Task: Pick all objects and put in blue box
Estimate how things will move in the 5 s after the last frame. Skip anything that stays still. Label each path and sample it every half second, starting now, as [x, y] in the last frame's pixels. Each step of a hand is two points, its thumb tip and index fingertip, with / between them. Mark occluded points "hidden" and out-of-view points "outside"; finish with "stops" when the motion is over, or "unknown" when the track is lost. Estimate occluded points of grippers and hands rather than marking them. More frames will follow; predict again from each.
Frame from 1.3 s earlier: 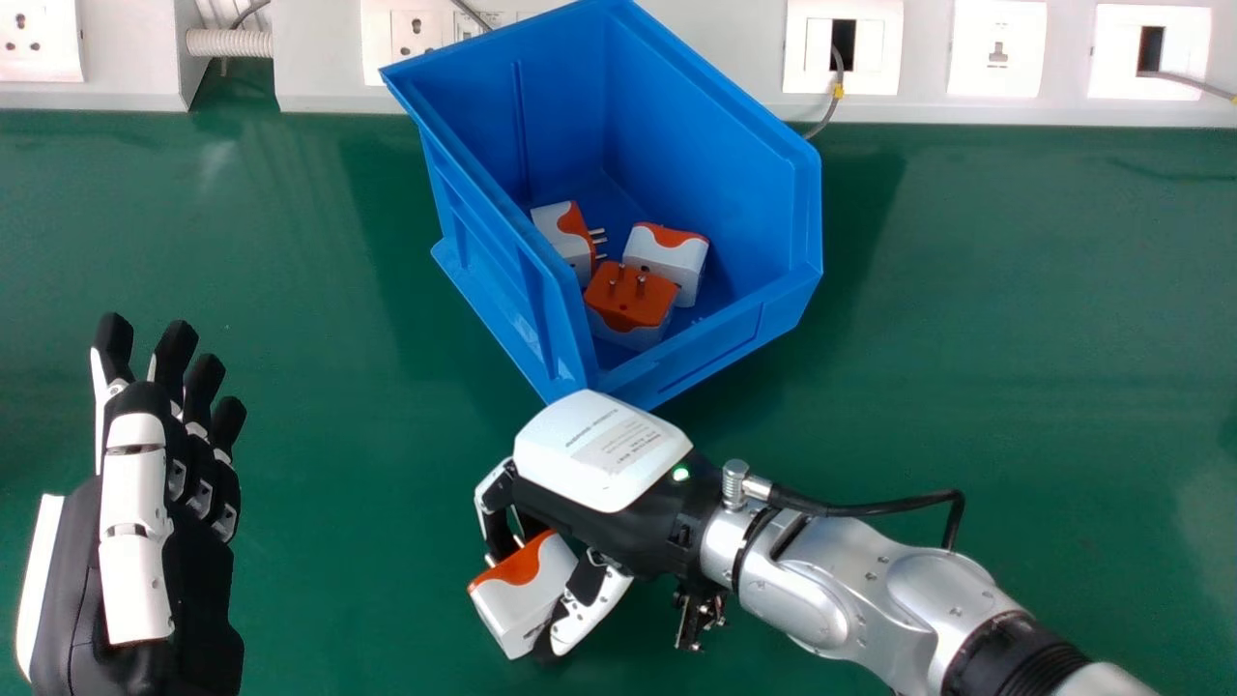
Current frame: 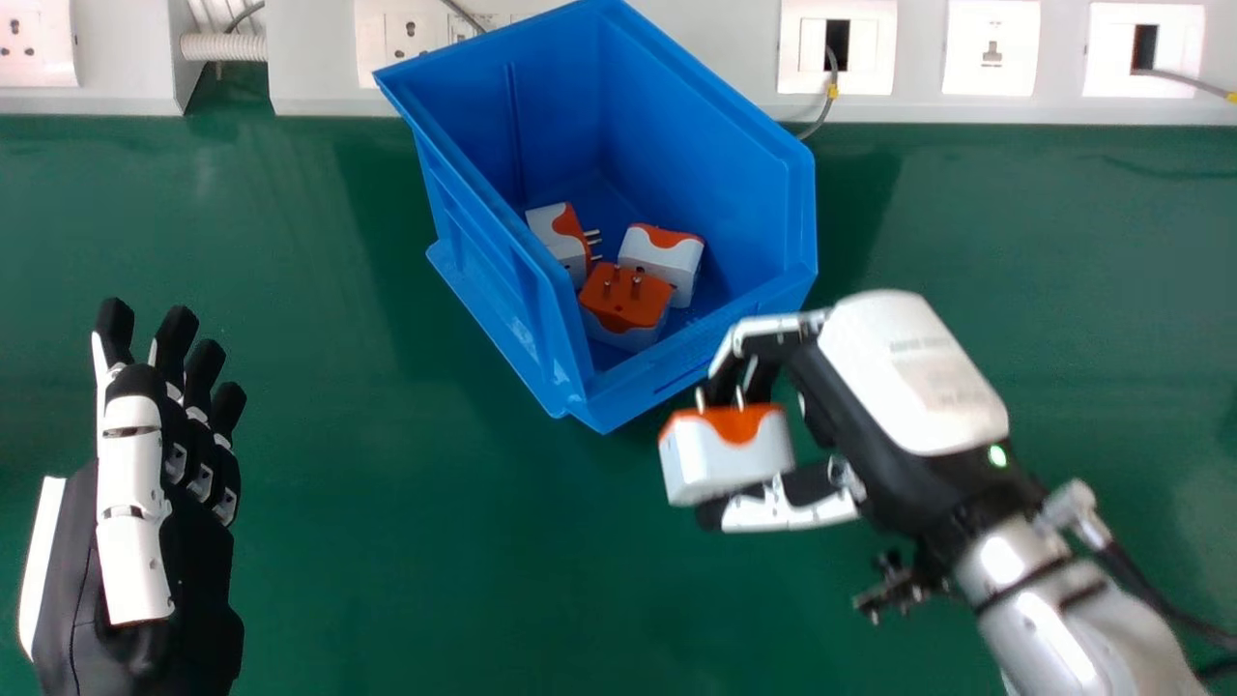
white and orange plug adapter: [725, 450] [677, 331] [648, 236] [641, 194] [640, 199] [611, 184] [591, 168] [590, 173] [586, 182] stops
left robot hand: [135, 369]/[116, 304] [135, 379]/[114, 313] [132, 396]/[111, 332] [122, 411]/[102, 347] [131, 416]/[110, 352] [137, 402]/[112, 338] [151, 385]/[126, 321] [165, 381]/[140, 316] [180, 368]/[148, 303] [182, 364]/[146, 298] [185, 354]/[148, 288]
right robot hand: [703, 516]/[715, 398] [657, 391]/[670, 284] [632, 294]/[644, 190] [628, 253]/[640, 149] [634, 257]/[640, 153] [595, 253]/[617, 56] [578, 222]/[624, 0] [687, 317]/[795, 101] [909, 384]/[1036, 244] [1005, 392]/[1085, 309] [1017, 385]/[1079, 315]

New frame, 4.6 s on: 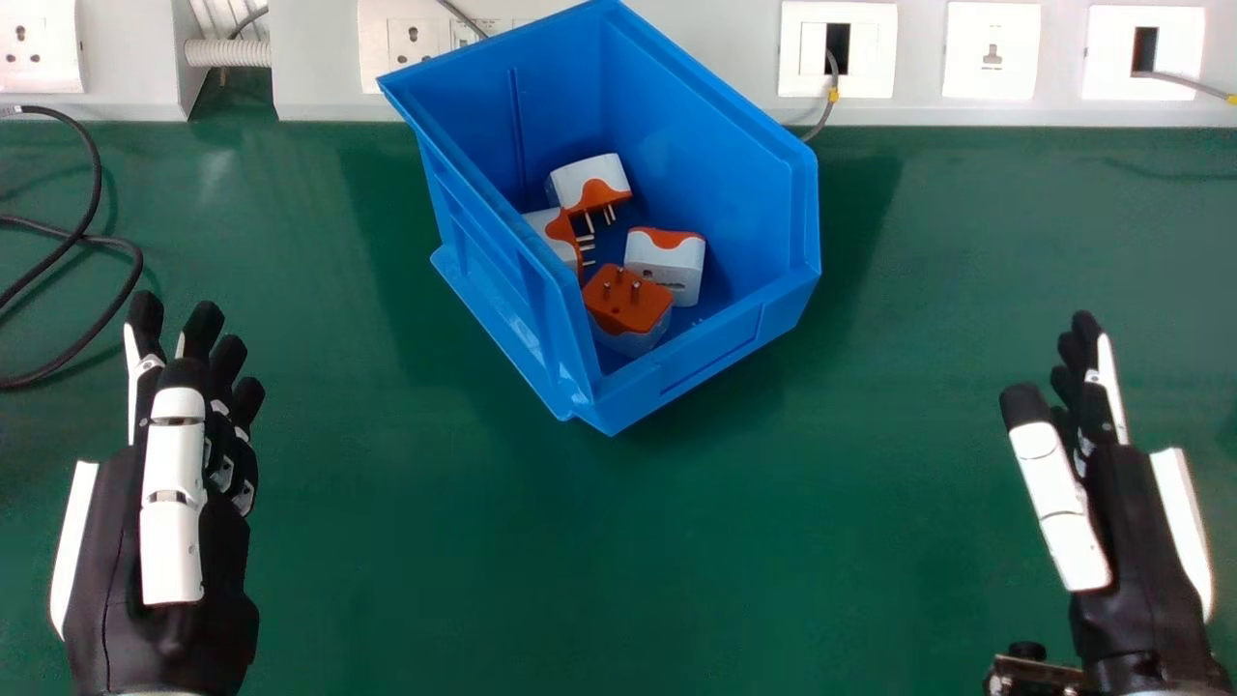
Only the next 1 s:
left robot hand: [182, 363]/[145, 298] [186, 352]/[148, 285] [190, 341]/[152, 273]

